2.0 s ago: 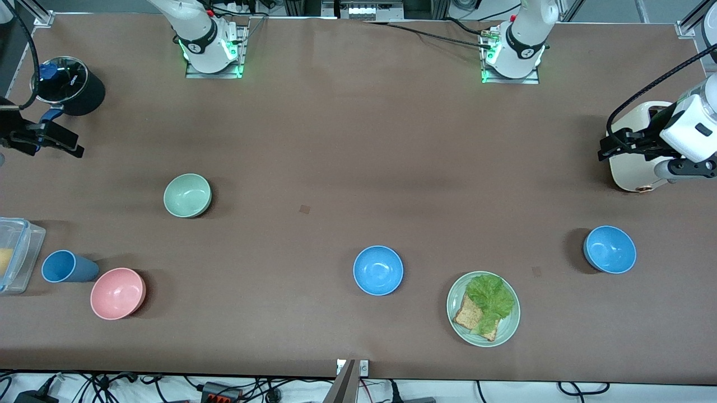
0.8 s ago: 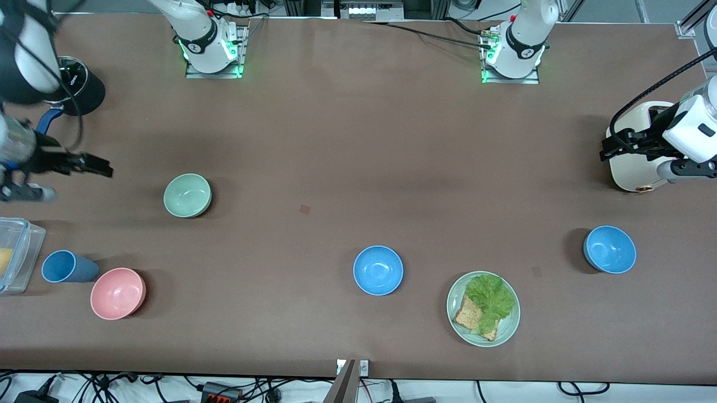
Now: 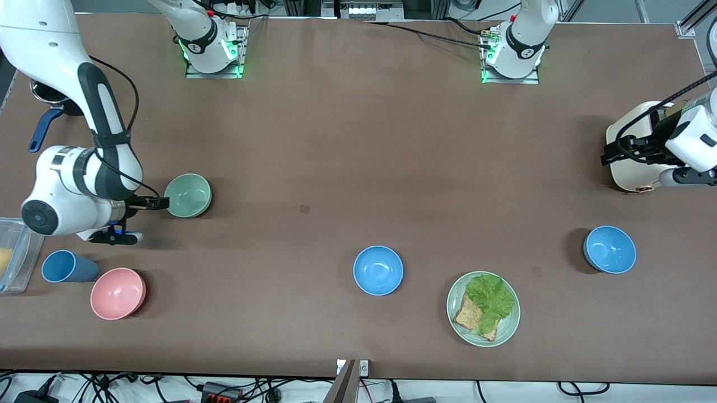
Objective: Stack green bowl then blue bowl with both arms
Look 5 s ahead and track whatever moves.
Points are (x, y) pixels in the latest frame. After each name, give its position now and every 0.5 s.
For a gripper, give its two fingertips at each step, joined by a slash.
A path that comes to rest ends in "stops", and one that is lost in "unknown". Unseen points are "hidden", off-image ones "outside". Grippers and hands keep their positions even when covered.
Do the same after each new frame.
green bowl: (187, 196) (187, 196) (205, 195) (276, 181) (316, 172) (335, 169) (352, 166) stops
blue bowl: (609, 250) (609, 250) (609, 250) (609, 250) (609, 249) (609, 249) (609, 248) (611, 238) (613, 213) (563, 183) (480, 189)
robot's left gripper: (604, 162)/(645, 161) (614, 188)/(651, 189) (628, 232)/(660, 240) (619, 247)/(649, 257) (621, 252)/(647, 261) (628, 254)/(639, 257) (627, 256)/(628, 257) (624, 247)/(625, 248) (639, 220)/(640, 221) (589, 181)/(591, 181) (509, 182)/(510, 181)
robot's right gripper: (136, 198)/(166, 200) (157, 190)/(174, 191) (180, 193)/(182, 193) (250, 186)/(252, 186) (326, 169)/(328, 169) (331, 165)/(333, 165) (329, 163)/(339, 163) (291, 186)/(323, 188) (200, 209)/(236, 213) (112, 213)/(149, 219) (35, 192)/(77, 195)

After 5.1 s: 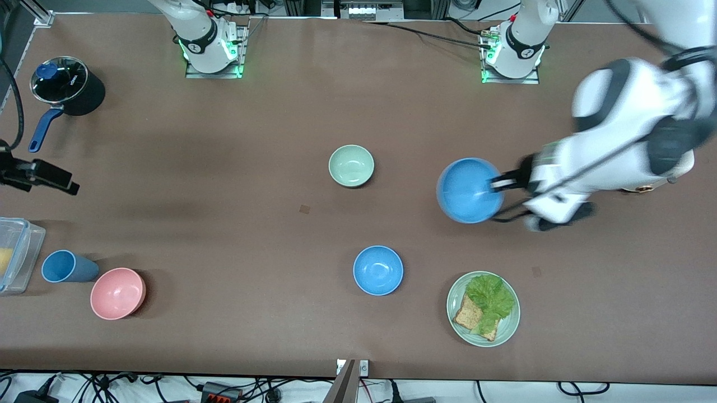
blue bowl: (469, 190) (415, 193) (384, 184) (362, 171) (354, 165) stops
robot's left gripper: (494, 183)/(496, 183) (442, 186)/(443, 185) (397, 172)/(398, 171) (375, 160)/(376, 159) (367, 152)/(368, 151) (368, 153)/(369, 152) (365, 153)/(369, 150) (374, 161)/(381, 156) (404, 175)/(412, 170) (464, 192)/(478, 189) (524, 198)/(558, 196)
robot's right gripper: (33, 188)/(75, 191) (38, 165)/(80, 168) (46, 143)/(89, 146) stops

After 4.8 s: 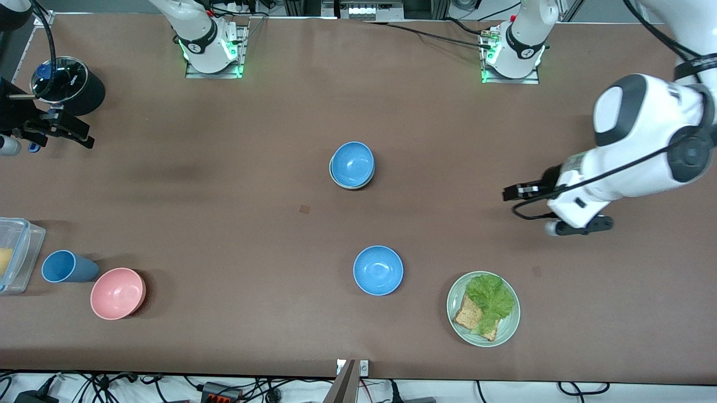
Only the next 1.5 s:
robot's left gripper: (506, 196)/(531, 194) (568, 189)/(609, 192) (590, 176)/(633, 177) (577, 171)/(619, 173)

